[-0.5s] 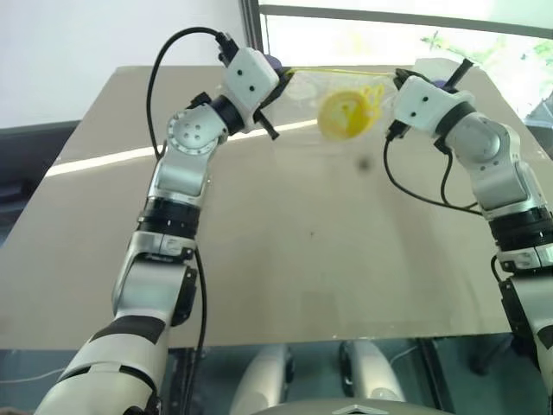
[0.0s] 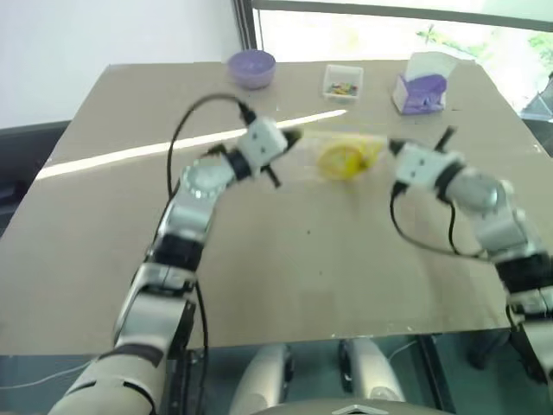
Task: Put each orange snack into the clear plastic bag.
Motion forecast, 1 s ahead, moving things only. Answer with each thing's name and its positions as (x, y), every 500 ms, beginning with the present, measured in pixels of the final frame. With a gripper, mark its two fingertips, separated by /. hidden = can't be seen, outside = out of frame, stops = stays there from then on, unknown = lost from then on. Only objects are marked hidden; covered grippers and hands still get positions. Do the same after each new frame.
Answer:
clear plastic zip bag: (337, 156) (329, 200) (332, 216)
round orange snack: (342, 161) (340, 196) (342, 203)
left gripper: (300, 131)/(302, 134) (296, 212)/(299, 215) (239, 218)/(258, 248)
right gripper: (389, 141)/(389, 145) (385, 214)/(378, 228) (439, 227)/(416, 263)

